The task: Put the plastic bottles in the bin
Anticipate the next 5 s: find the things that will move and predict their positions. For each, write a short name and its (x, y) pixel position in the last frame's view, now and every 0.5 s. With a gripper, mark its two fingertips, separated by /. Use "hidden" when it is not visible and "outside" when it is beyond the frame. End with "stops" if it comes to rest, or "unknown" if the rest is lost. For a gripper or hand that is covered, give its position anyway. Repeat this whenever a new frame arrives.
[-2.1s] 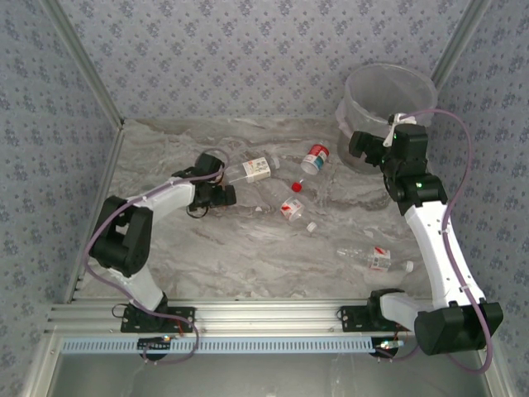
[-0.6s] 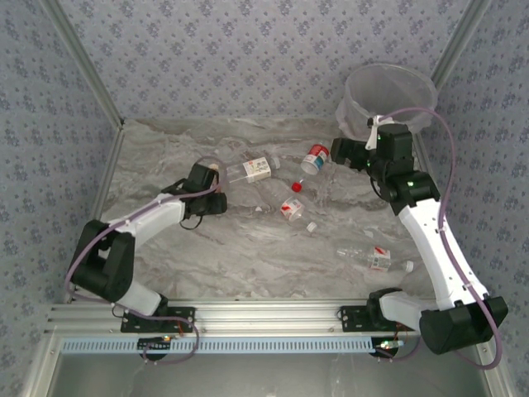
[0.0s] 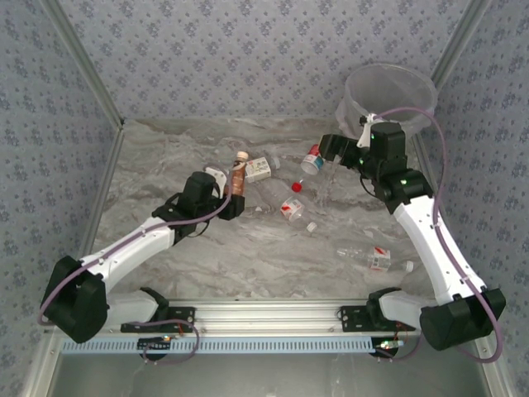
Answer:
brown coffee bottle: (237, 178) (260, 181) (265, 182) (270, 182) (275, 183) (285, 180) (300, 172) (327, 148) (355, 113) (374, 96) (386, 86)
robot's left gripper: (226, 194)/(241, 196) (249, 196)/(262, 200) (261, 191)/(273, 197) (267, 193)/(280, 198) (267, 192)/(281, 197) (261, 188)/(284, 197) (225, 182)/(252, 184) (187, 190)/(216, 182) (182, 198)/(210, 188) (179, 201)/(207, 189) (175, 206)/(202, 193)
robot's right gripper: (324, 141)/(353, 147) (299, 145)/(322, 152) (280, 150)/(299, 157) (271, 155)/(281, 159) (273, 154)/(280, 157) (278, 155)/(285, 157) (298, 141)/(306, 143) (335, 113)/(344, 116) (373, 71)/(382, 75) (404, 48)/(414, 54) (411, 55)/(420, 61)

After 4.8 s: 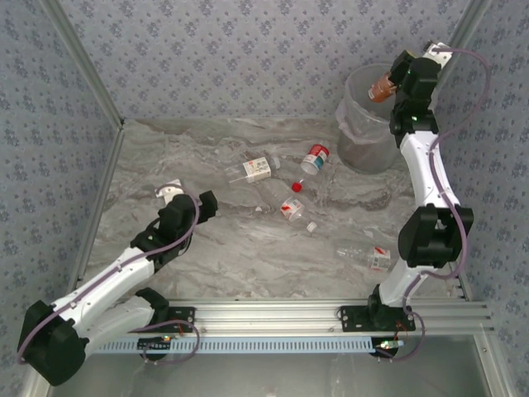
robot's left gripper: (177, 204)/(204, 191) (174, 206)/(201, 193) (173, 208)/(200, 195) (173, 208)/(200, 195) (174, 209)/(201, 197) (186, 209)/(213, 198) (195, 209)/(220, 198) (210, 210)/(234, 203) stops
robot's right gripper: (409, 54)/(419, 60) (417, 57)/(426, 63) (403, 61)/(413, 67) (395, 62)/(413, 73) (401, 61)/(422, 73) (392, 118)/(419, 137) (373, 195)/(390, 223) (371, 238)/(372, 270) (367, 241)/(364, 271) (368, 242)/(366, 272) (369, 247)/(366, 271)

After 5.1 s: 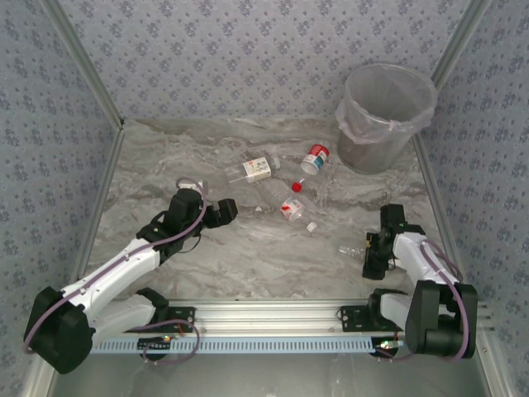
clear bottle with red-and-white label: (374, 256) (373, 253) (375, 244) (378, 230) (384, 208) (364, 154) (377, 90) (392, 60) (395, 63) (392, 76) (386, 93)
robot's left gripper: (206, 208)/(231, 201) (206, 210)/(231, 203) (206, 210)/(232, 203) (206, 210)/(231, 203) (206, 209)/(232, 202) (211, 206)/(236, 198) (208, 195)/(233, 185) (199, 201)/(225, 190) (193, 205)/(219, 193) (188, 209)/(214, 197) (188, 210)/(214, 198)
robot's right gripper: (369, 248)/(366, 271) (368, 252)/(366, 270) (369, 237)/(367, 254) (370, 228)/(370, 243) (377, 194)/(380, 208) (351, 148)/(361, 158) (353, 88)/(368, 93) (387, 65)/(405, 66) (394, 67)/(413, 64) (394, 79)/(416, 74) (386, 82)/(419, 74)

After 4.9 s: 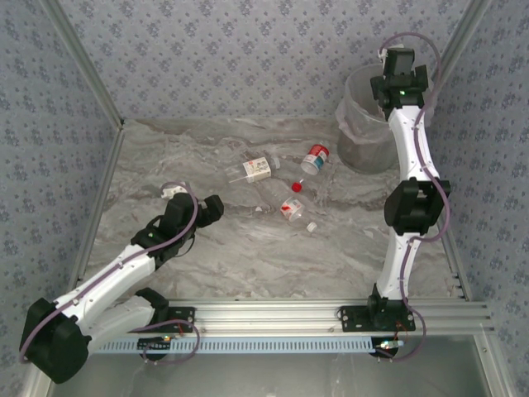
clear bottle with red-and-white label: (388, 88) (379, 108) stops
clear square bottle with cream label: (252, 170) (252, 170) (252, 170) (252, 170) (252, 170) (252, 170) (252, 170) (252, 170) (252, 170) (246, 165) (239, 162)
robot's left gripper: (188, 210)/(214, 198) (189, 211)/(215, 199) (192, 205)/(218, 195) (186, 192)/(212, 183) (200, 175)/(226, 177) (213, 164)/(235, 176) (228, 161)/(245, 179) (233, 169)/(245, 185) (233, 172)/(243, 184) (227, 174)/(239, 186) (221, 168)/(236, 177)
robot's right gripper: (387, 82)/(419, 74) (390, 74)/(426, 69) (386, 82)/(422, 86) (375, 96)/(407, 106) (344, 132)/(373, 135) (330, 138)/(361, 135) (335, 139)/(367, 137) (338, 142)/(370, 141) (341, 139)/(374, 139) (345, 139)/(377, 144) (337, 151)/(365, 162)

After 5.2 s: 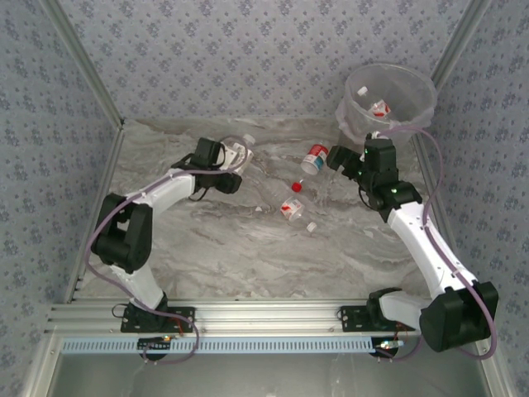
clear square bottle with cream label: (236, 162) (255, 175) (261, 179) (267, 182) (273, 184) (276, 184) (277, 185) (276, 184) (291, 178) (314, 147) (337, 117)
robot's left gripper: (220, 172)/(236, 179) (235, 185)/(252, 194) (242, 189)/(258, 198) (251, 190)/(267, 200) (258, 193)/(274, 202) (260, 192)/(275, 202) (257, 189)/(281, 203) (246, 184)/(271, 196) (223, 176)/(252, 183) (202, 177)/(232, 177) (191, 183)/(221, 180)
robot's right gripper: (335, 153)/(362, 164) (313, 159)/(340, 168) (276, 168)/(300, 171) (269, 172)/(291, 174) (268, 168)/(282, 170) (268, 167)/(279, 169) (270, 169)/(281, 170) (274, 166)/(285, 167) (286, 162)/(298, 164) (302, 131)/(316, 130) (338, 95)/(353, 97)

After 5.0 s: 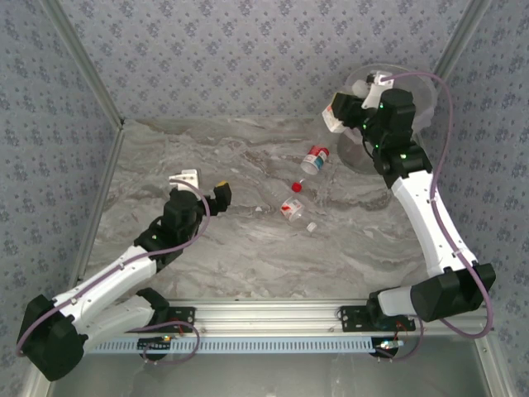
clear square bottle with cream label: (337, 117) (365, 91) (387, 82) (393, 86) (378, 95) (364, 104) stops
robot's left gripper: (191, 183)/(221, 180) (190, 187)/(220, 183) (186, 188)/(217, 184) (185, 189)/(215, 185) (184, 192)/(214, 188) (184, 193)/(214, 189) (187, 196)/(217, 192) stops
robot's right gripper: (339, 94)/(354, 96) (380, 61)/(394, 66) (401, 60)/(415, 67) (395, 71)/(405, 78) (380, 73)/(401, 85) (375, 72)/(402, 84) (340, 101)/(369, 107) (298, 131)/(326, 135) (292, 148)/(319, 155) (299, 147)/(325, 156) (305, 156)/(329, 166)

